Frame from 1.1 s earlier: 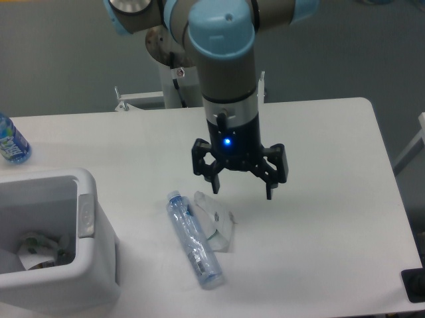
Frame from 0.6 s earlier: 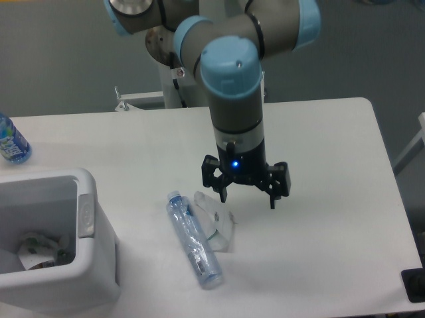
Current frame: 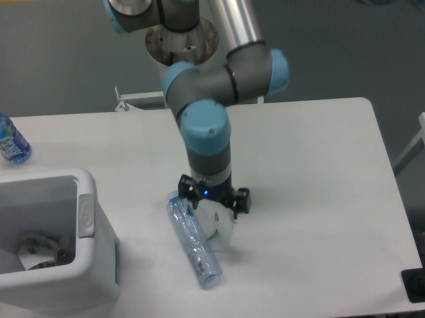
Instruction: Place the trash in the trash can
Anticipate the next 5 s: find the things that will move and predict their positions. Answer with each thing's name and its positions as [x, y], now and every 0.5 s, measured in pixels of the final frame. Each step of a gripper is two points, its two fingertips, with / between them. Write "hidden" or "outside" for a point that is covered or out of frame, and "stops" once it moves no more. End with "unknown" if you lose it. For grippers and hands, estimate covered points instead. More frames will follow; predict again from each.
crumpled white plastic wrapper: [216, 221] [216, 221] [229, 222] [239, 224] [234, 226] [184, 229] [70, 226] [38, 233] [56, 245] stops
black two-finger gripper: [195, 209]/[236, 218] [191, 216]/[227, 225] [217, 213]/[236, 217] [239, 209]/[243, 210] [239, 205]/[244, 206] [192, 202]/[197, 202] [65, 196]/[76, 200] [0, 192]/[36, 202] [32, 206]/[86, 215] [103, 236]/[153, 236] [175, 265]/[219, 257]

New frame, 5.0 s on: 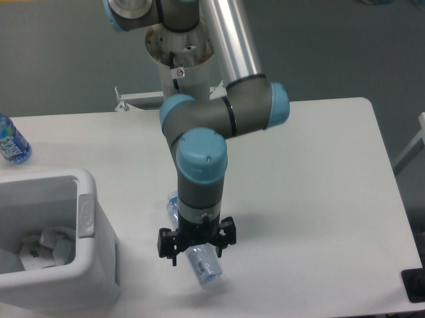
clear plastic bottle: [194, 240] [194, 240] [194, 240] [195, 239] [196, 237] [196, 235] [203, 245] [198, 249] [128, 238] [44, 239] [53, 245]
black two-finger gripper: [175, 265]/[219, 257] [185, 269]/[225, 260] [189, 273]/[228, 264] [193, 273]/[223, 266] [196, 271]/[220, 266] [197, 270]/[220, 264] [202, 278]/[230, 272] [190, 280]/[228, 276] [104, 259]/[155, 264] [5, 251]/[38, 258] [0, 253]/[33, 265]

